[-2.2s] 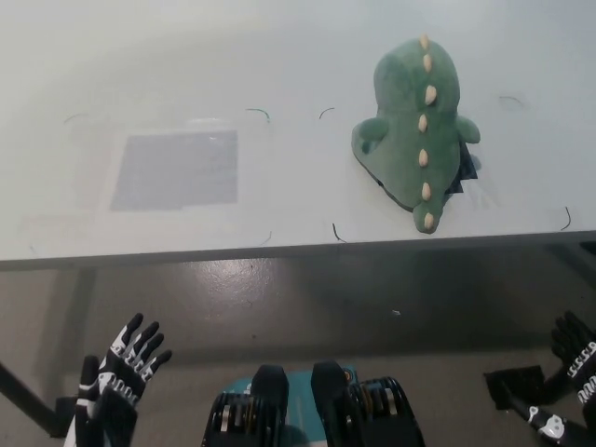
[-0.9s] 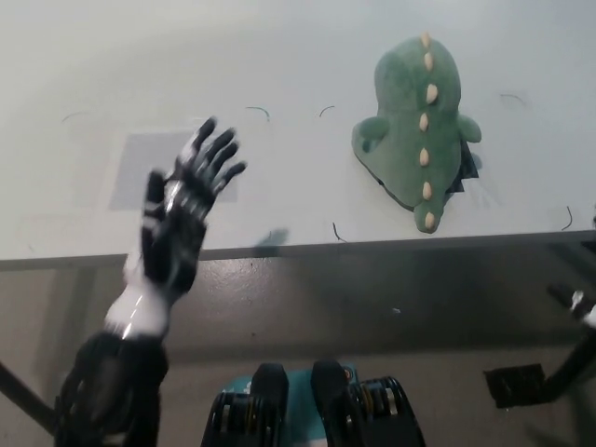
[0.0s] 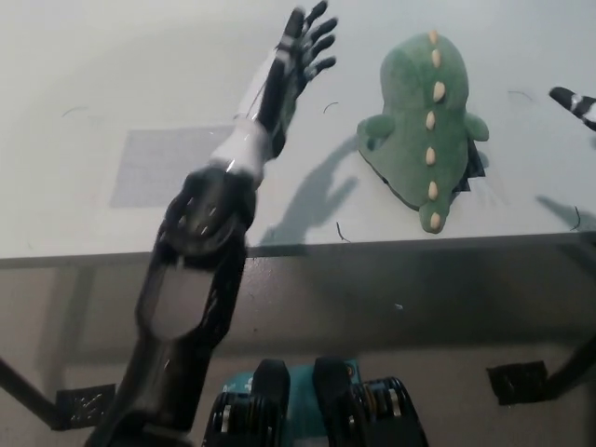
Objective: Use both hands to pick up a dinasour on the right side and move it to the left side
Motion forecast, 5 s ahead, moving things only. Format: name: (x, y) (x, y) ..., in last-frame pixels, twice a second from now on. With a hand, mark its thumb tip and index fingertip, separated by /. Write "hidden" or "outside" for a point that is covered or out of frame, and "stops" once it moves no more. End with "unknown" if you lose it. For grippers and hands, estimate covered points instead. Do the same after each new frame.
green plush dinosaur: (417, 130) (417, 130) (417, 130) (417, 130) (417, 130) (417, 130) (416, 130) (408, 128) (404, 123) (404, 125) (398, 140)
left robot hand: (298, 10)/(324, 3) (355, 0)/(371, 0) (357, 0)/(361, 20) (354, 18)/(354, 48) (352, 42)/(351, 77) (355, 68)/(354, 101) (355, 72)/(354, 105) (361, 75)/(359, 109) (366, 76)/(364, 108) (369, 78)/(367, 109) (360, 84)/(361, 116)
right robot hand: (551, 92)/(594, 23) (543, 81)/(594, 11) (525, 84)/(579, 10) (514, 97)/(565, 23) (501, 115)/(550, 44) (482, 141)/(525, 72) (466, 143)/(507, 75) (438, 143)/(477, 76) (412, 133)/(454, 67) (405, 137)/(450, 76) (395, 162)/(446, 107)

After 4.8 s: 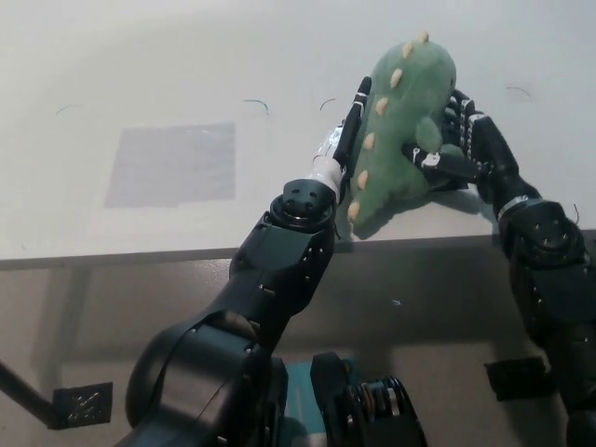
green plush dinosaur: (403, 131) (389, 153) (369, 157) (308, 165) (260, 174) (214, 186) (197, 184) (202, 171) (207, 166) (216, 166) (229, 170)
left robot hand: (368, 78)/(367, 111) (349, 93)/(352, 124) (322, 103)/(327, 129) (257, 118)/(266, 136) (203, 136)/(215, 149) (150, 154)/(168, 164) (132, 150)/(153, 163) (134, 133)/(154, 152) (138, 127)/(159, 147) (139, 130)/(162, 148) (131, 148)/(161, 156)
right robot hand: (403, 149)/(452, 91) (384, 182)/(439, 131) (359, 187)/(417, 136) (301, 195)/(357, 144) (253, 208)/(306, 152) (210, 225)/(261, 164) (194, 220)/(244, 161) (196, 205)/(247, 151) (201, 199)/(251, 145) (216, 199)/(264, 139) (250, 206)/(287, 129)

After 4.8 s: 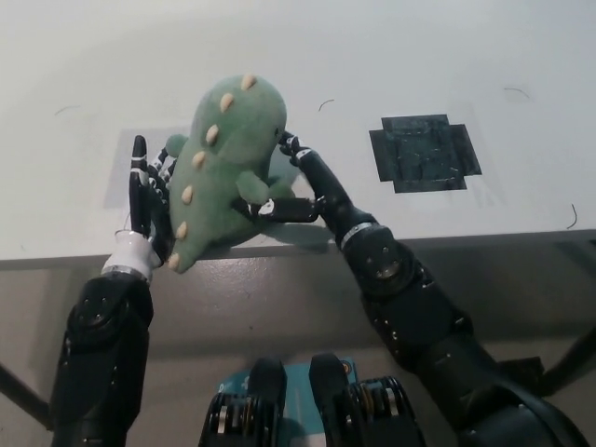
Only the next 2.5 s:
left robot hand: (140, 137)/(166, 150) (117, 164)/(153, 165) (95, 195)/(135, 188) (108, 246)/(146, 229) (120, 290)/(157, 262) (126, 298)/(163, 264)
right robot hand: (236, 204)/(280, 135) (271, 209)/(296, 120) (296, 215)/(322, 123) (389, 270)/(424, 174) (472, 327)/(513, 228) (503, 377)/(547, 278)

